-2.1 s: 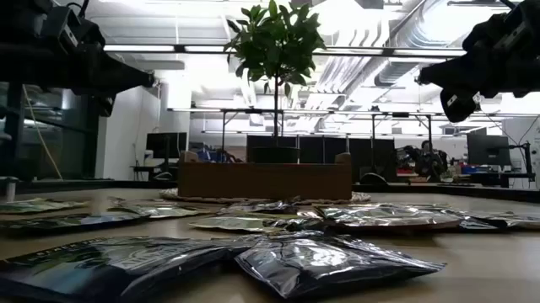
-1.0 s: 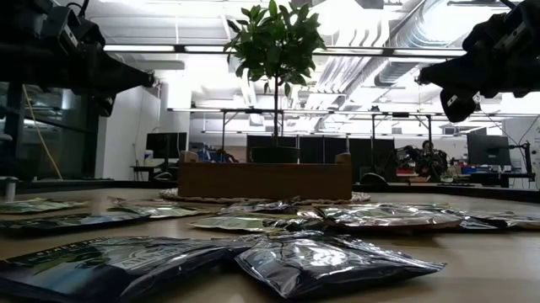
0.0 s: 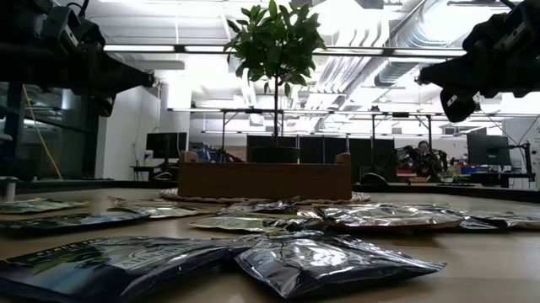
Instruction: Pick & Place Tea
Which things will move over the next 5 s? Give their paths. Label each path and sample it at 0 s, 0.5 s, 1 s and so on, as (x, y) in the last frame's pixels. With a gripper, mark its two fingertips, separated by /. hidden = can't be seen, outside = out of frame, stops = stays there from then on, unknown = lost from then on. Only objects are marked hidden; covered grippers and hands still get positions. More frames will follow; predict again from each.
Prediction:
robot's left gripper: (151, 70)/(151, 69) (151, 70)/(151, 70) (140, 57)/(140, 57) (135, 66)/(135, 65) (116, 66)/(110, 48) (65, 103)/(49, 81) (65, 123)/(38, 106) (66, 161)/(39, 152) (76, 172)/(35, 162) (89, 170)/(51, 165) (88, 183)/(49, 184)

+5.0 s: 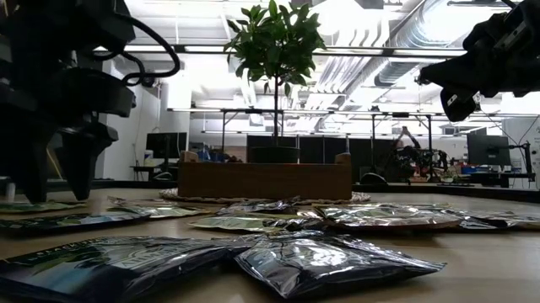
green-yellow tea packet: (35, 207) (33, 206) (44, 204) (49, 199) (63, 190) (119, 162) (176, 134) (203, 132) (210, 146) (214, 155) hidden
robot's left gripper: (88, 183)/(49, 184) (81, 195)/(51, 197) (75, 197)/(57, 197) (70, 197)/(66, 197) (68, 187)/(68, 187) (129, 134)/(129, 134) (189, 103)/(189, 103) (222, 107)/(222, 107) (221, 128)/(221, 128) (220, 140)/(220, 140) (219, 144)/(220, 150)

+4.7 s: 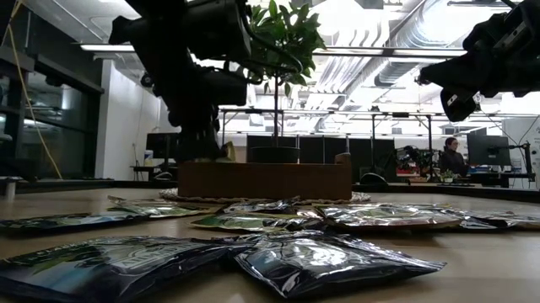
green-yellow tea packet: (159, 211) (159, 211) (159, 211) (159, 211) (159, 211) (159, 211) (160, 211) (161, 210) (171, 210) (176, 209) (177, 205)
beige tea packet: (146, 203) (146, 203) (146, 203) (146, 203) (146, 203) (146, 203) (140, 203) (135, 203) stops
robot's left gripper: (220, 142)/(220, 142) (218, 143)/(220, 152) (219, 134)/(220, 146) (216, 121)/(215, 130) (192, 135)/(171, 133) (203, 143)/(167, 141) (211, 163)/(175, 171) (214, 179)/(178, 191) (202, 197)/(178, 203) (186, 208)/(175, 211) (177, 210)/(176, 210)

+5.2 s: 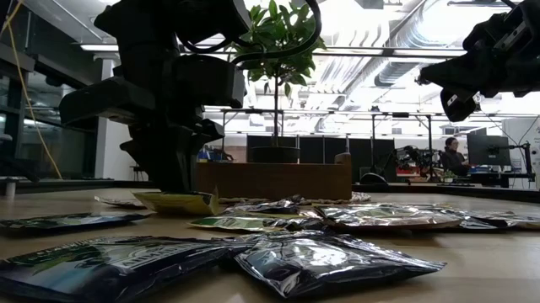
green-yellow tea packet: (178, 203) (177, 186) (190, 170) (202, 154) (213, 143) (215, 153) (214, 157) hidden hidden hidden hidden
robot's left gripper: (177, 210)/(177, 210) (190, 163)/(190, 163) (217, 111)/(217, 111) (220, 107)/(220, 107) (215, 128)/(215, 128) (216, 138)/(216, 138) (217, 137)/(216, 141) (217, 133)/(216, 143) (218, 130)/(216, 145) (221, 123)/(218, 146) (212, 97)/(206, 111)

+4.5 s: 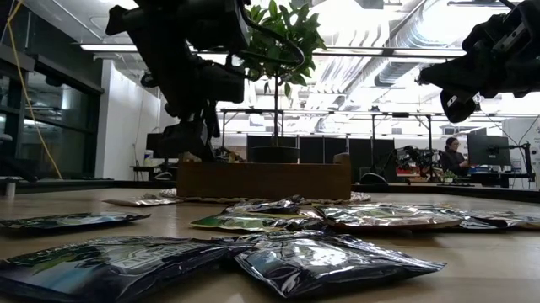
beige tea packet: (143, 202) (143, 202) (143, 202) (143, 202) (142, 202) (149, 201) (148, 201) (144, 202) (139, 202) (127, 203) (117, 193)
robot's left gripper: (221, 123)/(218, 146) (212, 97)/(206, 111) (161, 135)/(129, 137) (159, 162)/(128, 171) (163, 167)/(135, 174) (170, 177)/(146, 188) (137, 197)/(120, 200) (126, 203)/(110, 206) (120, 204)/(117, 205) (104, 206)/(104, 206) (107, 173)/(107, 173)

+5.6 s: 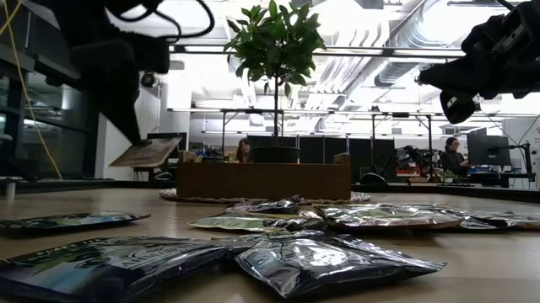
beige tea packet: (147, 152) (188, 146) (228, 139) (269, 133) hidden hidden hidden hidden hidden hidden hidden
robot's left gripper: (143, 128)/(143, 128) (185, 97)/(185, 97) (230, 92)/(230, 92) (254, 110)/(254, 110) (252, 116)/(252, 116) (252, 128)/(252, 128) (249, 128)/(255, 134) (228, 101)/(232, 105) (162, 95)/(148, 86) (47, 98)/outside (20, 124)/outside

